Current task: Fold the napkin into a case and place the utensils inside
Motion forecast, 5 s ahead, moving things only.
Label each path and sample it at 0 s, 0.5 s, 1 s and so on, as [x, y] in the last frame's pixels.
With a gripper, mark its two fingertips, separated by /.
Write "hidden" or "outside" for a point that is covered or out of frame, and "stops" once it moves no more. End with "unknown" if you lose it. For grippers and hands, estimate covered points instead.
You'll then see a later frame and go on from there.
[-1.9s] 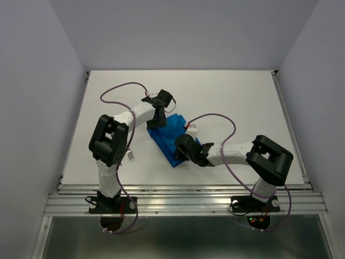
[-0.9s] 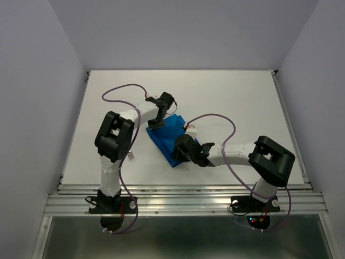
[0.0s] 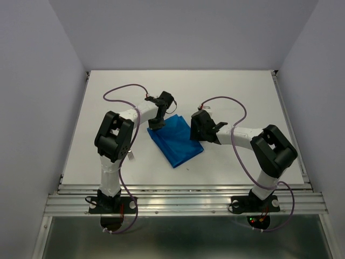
robot's left gripper: [155, 130]/[155, 130] [156, 130]/[156, 130] [158, 127]/[158, 127] [159, 127]/[159, 127] [159, 127]/[159, 127] [159, 127]/[159, 127] [158, 127]/[158, 127] [158, 127]/[158, 127] [152, 126]/[158, 125] [148, 120]/[153, 119] [155, 132]/[155, 132]
robot's right gripper: [192, 136]/[199, 136] [193, 136]/[193, 136] [191, 137]/[191, 137] [190, 137]/[190, 137] [190, 137]/[190, 137] [182, 138]/[189, 138] [165, 154]/[166, 154] [166, 155]/[166, 155] stops

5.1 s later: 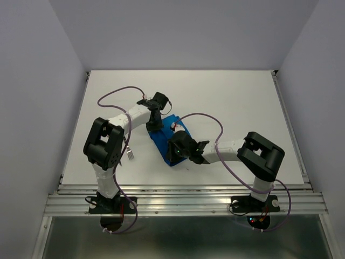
robot's left gripper: [156, 132]/[156, 132] [156, 134]/[156, 134] [156, 134]/[156, 134] [156, 134]/[156, 134] [156, 134]/[156, 134] [157, 133]/[157, 133] [158, 130]/[158, 130] [144, 124]/[144, 124] [148, 129]/[148, 129] [152, 130]/[152, 130] [155, 127]/[155, 127]
robot's right gripper: [166, 157]/[166, 156] [166, 154]/[168, 153] [170, 160]/[171, 159] [170, 159]/[172, 159] [171, 161]/[173, 160] [160, 146]/[162, 146] [162, 151]/[163, 150] stops

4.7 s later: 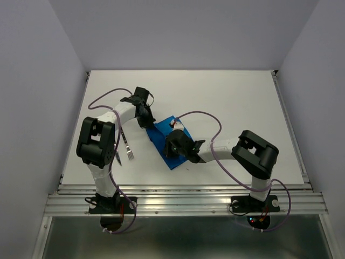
robot's left gripper: [154, 128]/[154, 128] [156, 126]/[156, 126] [157, 125]/[157, 125] [158, 126]/[158, 126] [159, 126]/[159, 126] [160, 127]/[160, 127] [160, 125]/[160, 125] [159, 121]/[159, 121] [156, 125]/[156, 125] [160, 127]/[160, 127] [161, 127]/[161, 127]
robot's right gripper: [163, 152]/[164, 151] [163, 152]/[164, 152] [163, 152]/[164, 152] [164, 146]/[168, 146] [169, 145]/[171, 145] [173, 151]/[173, 151] [173, 152]/[173, 152] [173, 152]/[173, 152] [173, 152]/[173, 152] [173, 152]/[173, 152] [180, 135]/[186, 135]

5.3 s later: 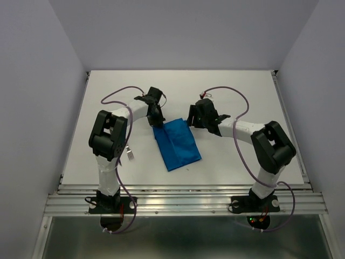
blue napkin: [177, 145] [177, 145] [177, 145] [177, 145] [176, 145] [174, 147] [172, 148] [166, 149] stops
robot's left gripper: [162, 127]/[162, 127] [162, 127]/[162, 127] [162, 127]/[162, 127] [162, 127]/[162, 127] [163, 127]/[163, 127] [163, 127]/[163, 127] [163, 127]/[163, 127] [162, 128]/[162, 128] [159, 125]/[159, 125] [147, 132]/[147, 132] [153, 135]/[153, 135]
robot's right gripper: [186, 122]/[196, 123] [181, 126]/[189, 125] [183, 126]/[184, 126] [184, 125]/[184, 125] [176, 127]/[176, 127] [168, 127]/[168, 127] [165, 131]/[165, 131] stops

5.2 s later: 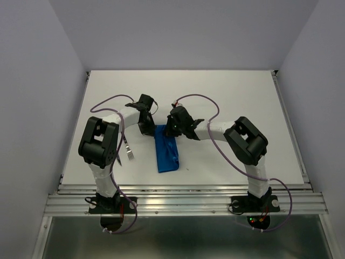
robot's left gripper: [153, 135]/[153, 135] [155, 135]/[155, 135] [158, 135]/[158, 135] [159, 135]/[159, 135] [159, 135]/[159, 135] [159, 135]/[159, 135] [152, 128]/[152, 128] [160, 127]/[160, 127] [160, 131]/[160, 131] [160, 131]/[160, 131] [156, 126]/[157, 126]
robot's right gripper: [164, 133]/[164, 133] [167, 133]/[167, 133] [167, 133]/[167, 133] [166, 131]/[166, 131] [162, 129]/[162, 129] [162, 132]/[162, 132] [160, 133]/[160, 133] [159, 134]/[159, 134] [160, 135]/[166, 134] [169, 140]/[170, 140] [171, 153]/[171, 153]

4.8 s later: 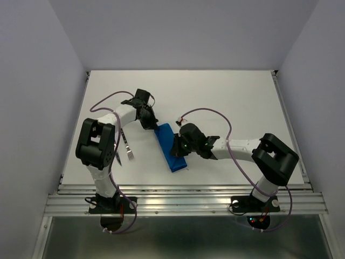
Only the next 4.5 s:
blue napkin: [171, 148] [170, 147] [170, 147] [170, 147] [171, 147] [172, 147] [172, 147] [177, 144] [174, 144] [174, 144]
robot's left gripper: [158, 128]/[158, 128] [148, 133]/[161, 128] [150, 131]/[158, 127] [152, 133]/[158, 130] [153, 134]/[158, 131] [154, 133]/[159, 131] [154, 133]/[159, 131] [154, 132]/[159, 129] [151, 128]/[157, 125] [146, 128]/[151, 125]
robot's right gripper: [170, 152]/[170, 152] [171, 153]/[171, 153] [171, 153]/[171, 153] [171, 151]/[171, 151] [174, 165]/[174, 165] [177, 153]/[177, 153] [180, 153]/[180, 153] [192, 147]/[193, 147] [171, 135]/[173, 134] [166, 135]/[169, 134]

